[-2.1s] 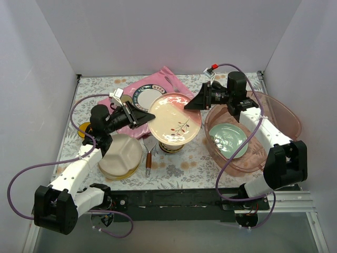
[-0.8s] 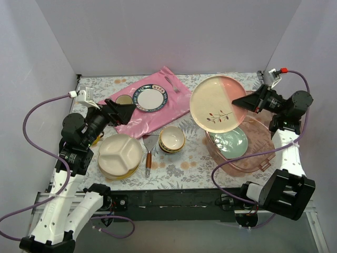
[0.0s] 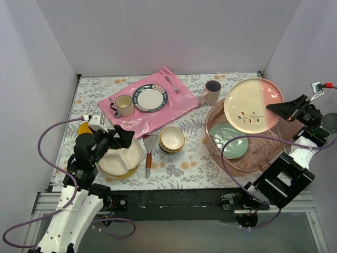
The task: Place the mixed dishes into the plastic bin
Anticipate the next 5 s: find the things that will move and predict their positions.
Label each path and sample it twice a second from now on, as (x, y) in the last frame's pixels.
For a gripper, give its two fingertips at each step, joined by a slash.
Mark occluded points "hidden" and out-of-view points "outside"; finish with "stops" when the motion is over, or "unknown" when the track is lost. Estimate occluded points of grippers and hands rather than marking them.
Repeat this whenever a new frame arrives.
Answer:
cream and pink plate: (253, 105) (254, 110) (250, 116) (241, 122) (236, 127) (235, 131) (235, 132) (234, 133) (234, 135) stops
robot's right gripper: (269, 104)/(269, 104) (271, 109)/(272, 109) (265, 110)/(266, 110) (254, 120)/(255, 120) (247, 122)/(249, 123) (244, 126)/(246, 127) (244, 127)/(246, 128) (243, 128)/(249, 130) (241, 129)/(250, 132) (240, 132)/(250, 135) (238, 135)/(250, 138)

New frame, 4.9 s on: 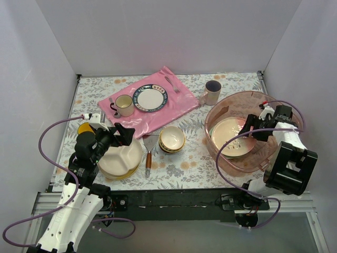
robot's left gripper: (117, 128)/(134, 128) (117, 128)/(134, 128) (117, 127)/(134, 128) (116, 127)/(134, 128) (117, 127)/(134, 128) (118, 130)/(134, 129) (123, 138)/(137, 132) (127, 144)/(141, 135) (132, 149)/(149, 143) (130, 148)/(142, 144) (133, 148)/(140, 146)
robot's right gripper: (239, 134)/(250, 137) (236, 136)/(250, 138) (237, 138)/(253, 138) (243, 130)/(260, 129) (244, 125)/(262, 121) (240, 116)/(257, 109) (227, 119)/(238, 109) (223, 124)/(232, 113) (222, 126)/(231, 115) stops

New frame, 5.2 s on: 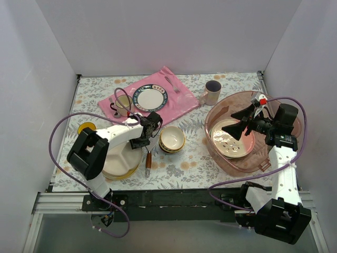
cream divided plate: (120, 155) (116, 155) (121, 151) (125, 148) (123, 147) (121, 145) (123, 142) (124, 141) (125, 140) stops
robot's left gripper: (133, 148)/(139, 146) (132, 147)/(133, 147) (134, 138)/(136, 137) (134, 132)/(136, 131) (129, 129)/(130, 128) (124, 127)/(125, 125) (123, 123)/(124, 122) (124, 124)/(124, 122) (124, 122)/(125, 120) (123, 120)/(124, 118) (122, 120)/(123, 119)
robot's right gripper: (222, 126)/(231, 115) (222, 126)/(231, 115) (222, 128)/(230, 116) (211, 132)/(218, 118) (201, 132)/(206, 116) (190, 134)/(192, 116) (169, 143)/(169, 124) (146, 144)/(150, 126) (132, 148)/(142, 130) (128, 146)/(142, 130) (125, 138)/(140, 126)

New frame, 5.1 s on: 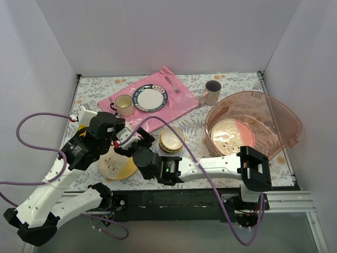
cream divided plate: (125, 138) (126, 138) (126, 138) (143, 125) (161, 111) (185, 100) (232, 99) (237, 109) (242, 116) (242, 126) (240, 133)
robot's left gripper: (122, 120)/(123, 119) (121, 119)/(122, 118) (118, 126)/(125, 111) (114, 121)/(120, 103) (112, 114)/(113, 99) (117, 116)/(131, 108) (129, 130)/(147, 125) (127, 133)/(137, 117) (130, 139)/(134, 121) (130, 141)/(133, 123) (130, 137)/(132, 119)
robot's right gripper: (126, 138)/(140, 127) (137, 131)/(138, 131) (138, 133)/(139, 132) (148, 130)/(149, 129) (166, 105)/(167, 104) (200, 89)/(201, 88) (250, 93)/(252, 93) (256, 102)/(257, 102) (261, 107)/(262, 107) (259, 114)/(260, 113) (253, 122)/(254, 121)

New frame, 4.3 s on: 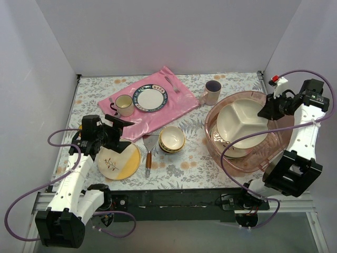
cream divided plate: (243, 123) (240, 130) (236, 135) (233, 136) stops
robot's left gripper: (130, 142)/(133, 124) (130, 139)/(132, 120) (130, 133)/(133, 116) (122, 129)/(134, 119) (111, 125)/(129, 125) (109, 124)/(128, 124) (117, 130)/(131, 122) (119, 146)/(131, 131) (125, 160)/(137, 145) (129, 149)/(144, 144) (131, 151)/(139, 150)
robot's right gripper: (259, 113)/(260, 113) (255, 120)/(256, 119) (248, 125)/(249, 124) (245, 126)/(246, 126) (239, 129)/(246, 126) (241, 124)/(251, 119) (241, 116)/(251, 108) (220, 121)/(227, 111) (216, 125)/(221, 113) (213, 129)/(218, 117) (213, 129)/(218, 117)

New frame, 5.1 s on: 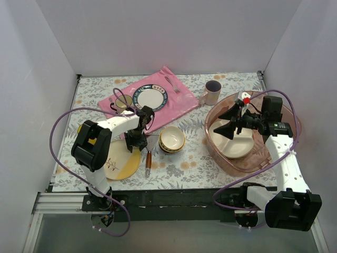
cream and yellow plate: (119, 159) (119, 159) (119, 159) (122, 152) (124, 149) (122, 148) (121, 148) (121, 146) (122, 144) (125, 140) (134, 120)
robot's left gripper: (131, 152)/(139, 150) (132, 151)/(138, 150) (135, 150)/(137, 149) (139, 140)/(139, 139) (138, 133)/(139, 133) (133, 132)/(133, 131) (132, 131)/(132, 130) (130, 130)/(131, 129) (130, 128)/(131, 128) (122, 123)/(133, 110) (108, 112)/(122, 107)
robot's right gripper: (213, 129)/(218, 117) (213, 130)/(218, 117) (213, 130)/(218, 117) (204, 136)/(206, 122) (173, 152)/(169, 137) (147, 144)/(153, 136) (136, 142)/(143, 136) (130, 142)/(136, 140) (130, 142)/(132, 141) (135, 138)/(136, 138) (144, 122)/(145, 121)

